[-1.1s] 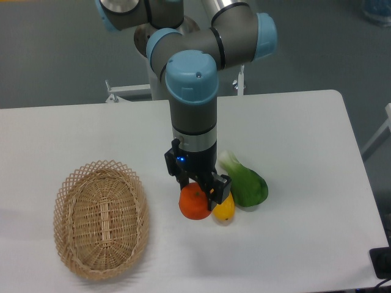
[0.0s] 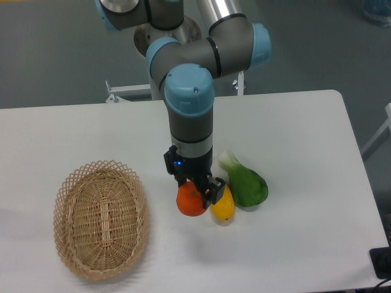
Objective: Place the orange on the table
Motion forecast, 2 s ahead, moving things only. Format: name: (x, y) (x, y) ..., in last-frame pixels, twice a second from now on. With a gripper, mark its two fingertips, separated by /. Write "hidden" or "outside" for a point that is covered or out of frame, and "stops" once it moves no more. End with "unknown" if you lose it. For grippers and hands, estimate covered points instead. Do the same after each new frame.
orange: (192, 199) (196, 214) (199, 227) (197, 230) (195, 233)
black two-finger gripper: (183, 190)/(206, 204) (187, 206)/(209, 219) (190, 219)/(211, 231) (188, 223)/(207, 234) (185, 227)/(204, 238)

